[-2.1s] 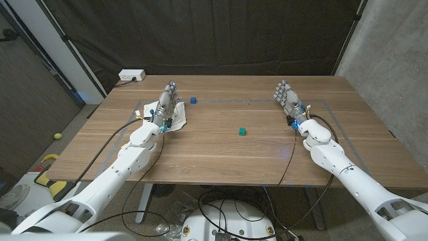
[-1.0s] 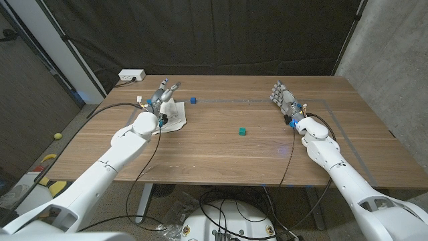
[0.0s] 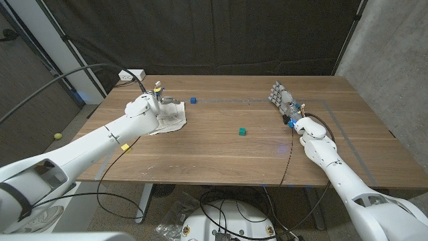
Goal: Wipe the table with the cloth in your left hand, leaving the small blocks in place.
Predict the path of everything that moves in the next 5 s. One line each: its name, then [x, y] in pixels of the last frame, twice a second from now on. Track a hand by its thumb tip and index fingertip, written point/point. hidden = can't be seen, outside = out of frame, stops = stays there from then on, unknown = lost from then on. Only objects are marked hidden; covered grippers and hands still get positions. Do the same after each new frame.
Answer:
white cloth: [165, 118] [165, 118] [165, 118] [165, 118] [165, 117] [163, 114] [158, 114] [161, 114] [174, 112] [182, 114] [185, 119]
left robot hand: [179, 102]/[164, 89] [176, 108]/[164, 95] [174, 114]/[165, 101] [172, 116]/[165, 104] [171, 116]/[165, 107] [167, 114]/[165, 109] [162, 112]/[164, 108] [165, 111]/[167, 107] [177, 108]/[179, 104] [183, 107]/[185, 103] [186, 111]/[189, 107]

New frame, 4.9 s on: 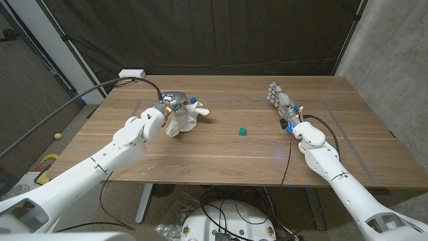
white cloth: [185, 118] [186, 125] [187, 133] [186, 141] [184, 149] [180, 155] [164, 154] [150, 153] [149, 150] [162, 149] [174, 153]
left robot hand: [185, 110]/[188, 106] [188, 116]/[191, 112] [190, 124]/[194, 120] [190, 132]/[194, 128] [190, 141]/[194, 136] [186, 147]/[191, 142] [170, 147]/[175, 142] [156, 146]/[161, 141] [156, 143]/[161, 139] [169, 142]/[174, 137] [180, 146]/[185, 140]
right robot hand: [274, 82]/[270, 85] [271, 82]/[268, 85] [268, 81]/[266, 83] [267, 80]/[264, 81] [265, 79]/[262, 80] [263, 77]/[260, 79] stops

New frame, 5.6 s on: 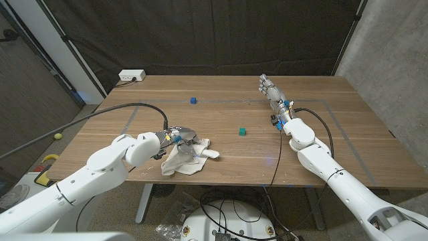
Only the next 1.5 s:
left robot hand: [192, 151]/[199, 143] [193, 138]/[196, 123] [195, 124]/[193, 104] [196, 116]/[191, 92]

